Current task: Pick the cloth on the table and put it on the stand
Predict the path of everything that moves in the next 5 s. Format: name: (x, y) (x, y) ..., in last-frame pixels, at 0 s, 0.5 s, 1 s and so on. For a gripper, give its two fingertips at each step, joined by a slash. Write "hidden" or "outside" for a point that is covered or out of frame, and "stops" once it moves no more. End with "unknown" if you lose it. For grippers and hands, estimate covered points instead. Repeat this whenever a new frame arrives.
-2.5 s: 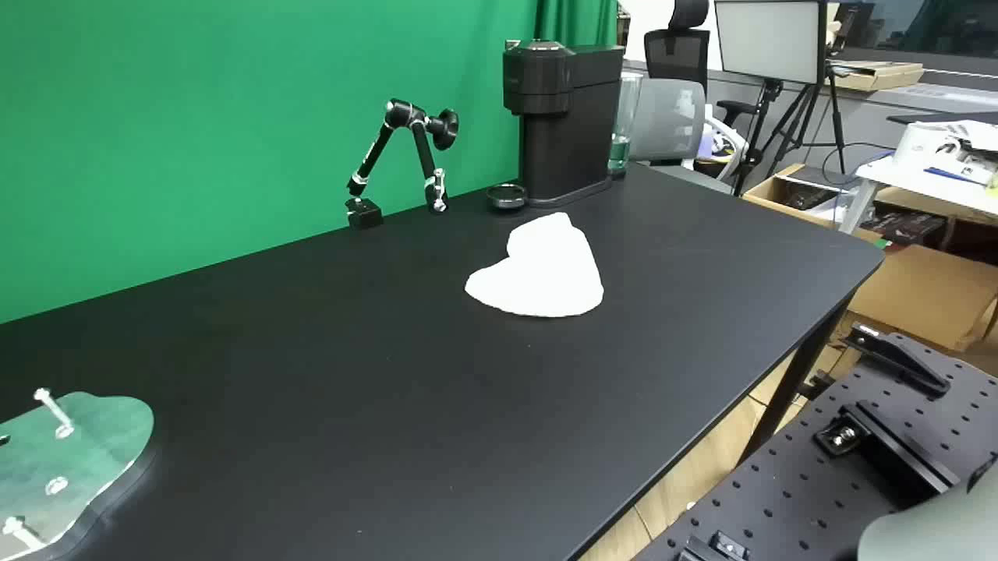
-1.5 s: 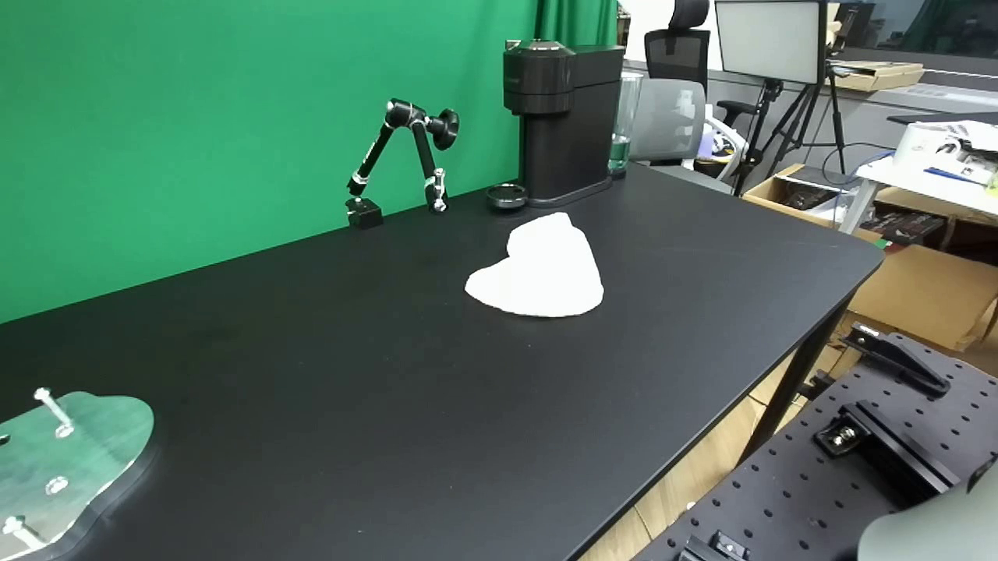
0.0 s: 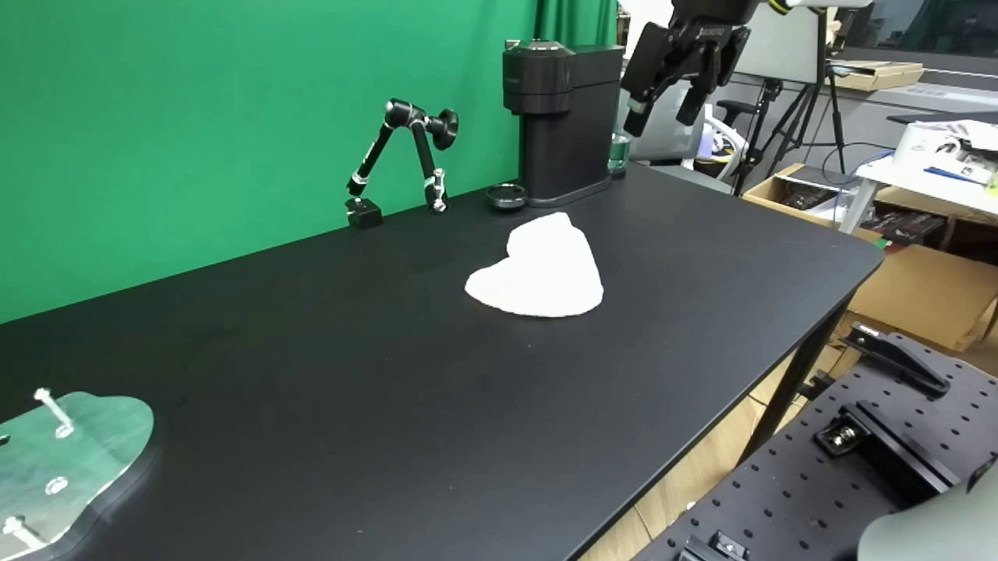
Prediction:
white cloth: (541, 271) (541, 271) (541, 271) (541, 271) (541, 273) (539, 270) (507, 234) (475, 199) (438, 184) (415, 155) (421, 185)
gripper: (682, 119)/(635, 130) (681, 172)/(632, 185) (634, 204)/(588, 217) (615, 222)/(571, 235) (594, 241)/(572, 247) (577, 243)/(575, 243) (546, 192)/(545, 192) (474, 148)/(473, 148) (410, 145)/(408, 145) (370, 147)/(369, 148) (369, 162)/(364, 163)

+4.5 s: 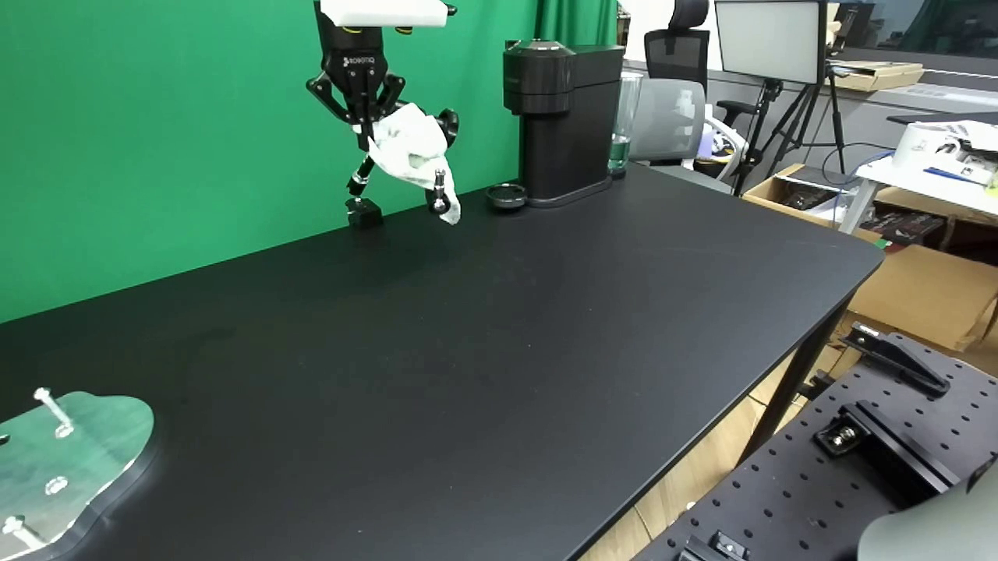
white cloth: (413, 153) (422, 188) (430, 223) (438, 256) stops
gripper: (369, 148)/(368, 149) (370, 163)/(363, 164) (388, 162)/(353, 169) (401, 170)/(348, 183) (402, 180)/(349, 194) (402, 180)/(349, 194) (396, 179)/(349, 201) (376, 180)/(336, 217) (418, 178)/(394, 215) (413, 191)/(396, 227) (422, 185)/(422, 211)

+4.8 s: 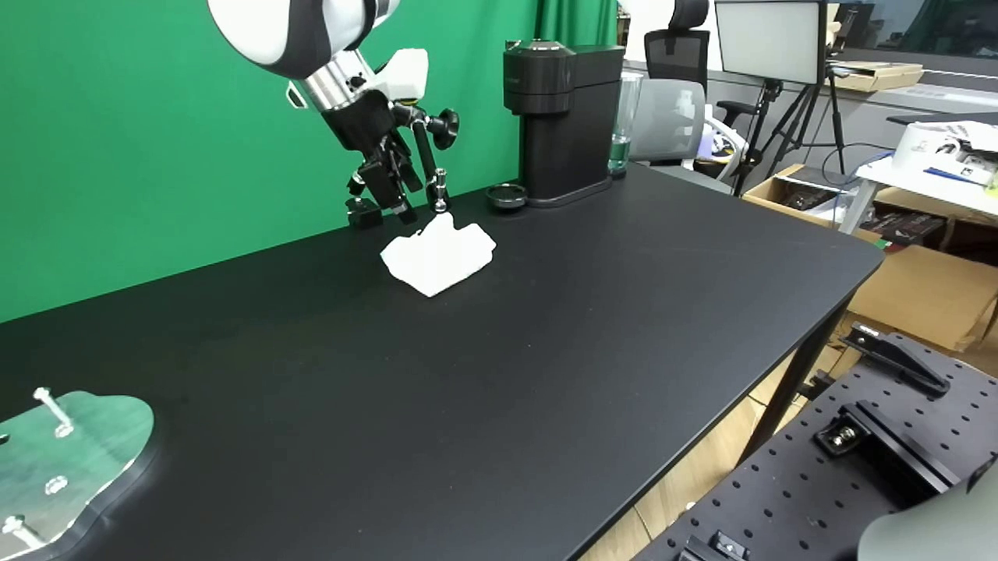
white cloth: (438, 256) (438, 256) (438, 256) (438, 256) (438, 256) (438, 255) (440, 254) (432, 253) (392, 220) (372, 184) (395, 153)
gripper: (417, 189)/(414, 220) (422, 187)/(423, 213) (421, 188)/(423, 214) (398, 210)/(408, 240) (388, 231)/(397, 262) (393, 246)/(398, 276) (399, 255)/(400, 268) (388, 256)/(388, 256) (359, 187)/(359, 188) (362, 92)/(361, 93) (390, 32)/(389, 33)

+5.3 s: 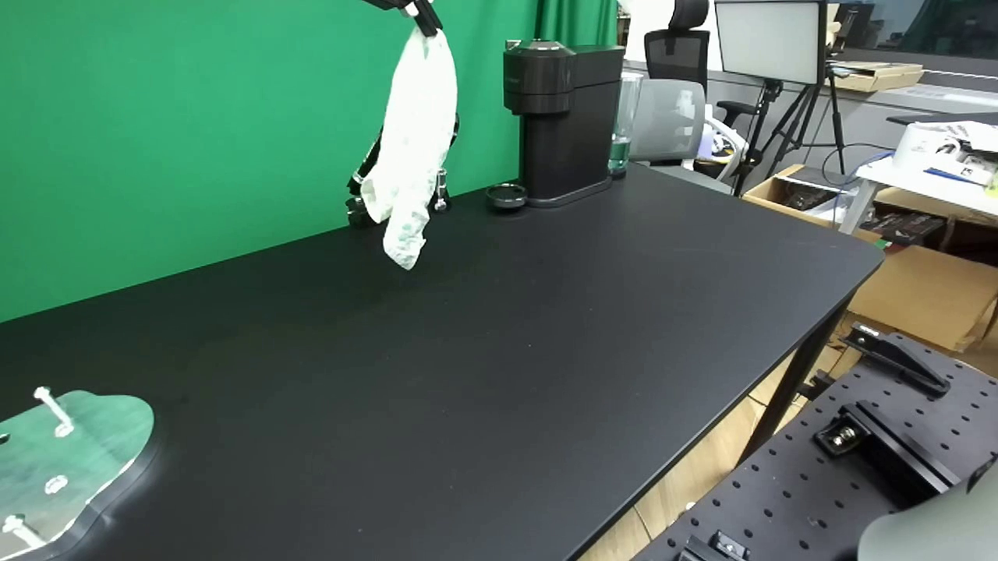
white cloth: (415, 143) (450, 162) (478, 180) (501, 196) (469, 174) (454, 151) (445, 161) (446, 195) (448, 215) stops
gripper: (436, 33)/(435, 34) (513, 61)/(512, 62) (537, 100)/(536, 101) (503, 96)/(502, 97) (469, 59)/(468, 60) (434, 37)/(433, 38) (391, 59)/(390, 60) (382, 117)/(381, 118) (392, 153)/(391, 153) (396, 155)/(395, 155) (380, 166)/(379, 167)

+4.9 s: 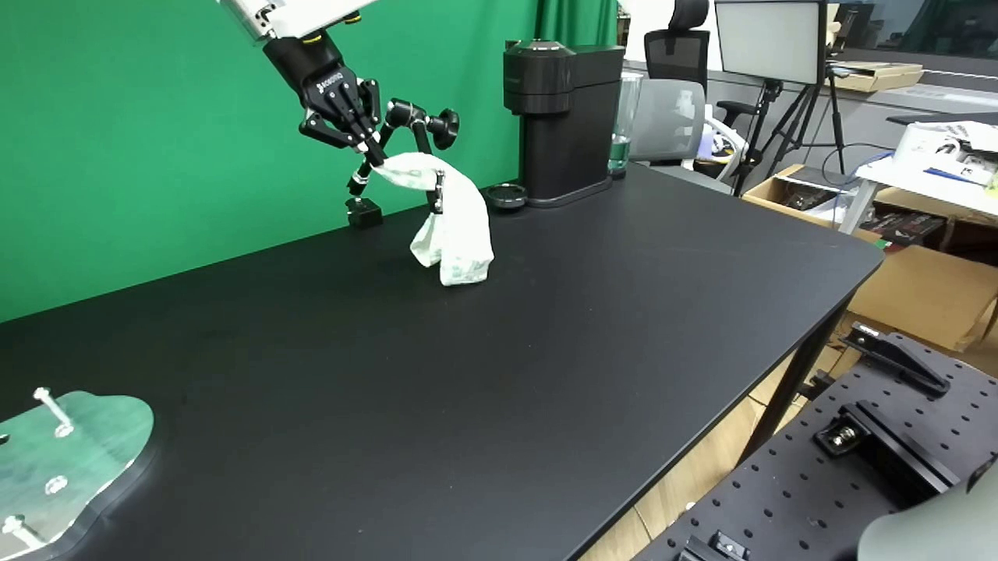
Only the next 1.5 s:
white cloth: (449, 220) (442, 214) (436, 209) (430, 204)
gripper: (382, 162)/(382, 163) (360, 189)/(359, 190) (348, 218)/(347, 219) (351, 219)/(336, 237)

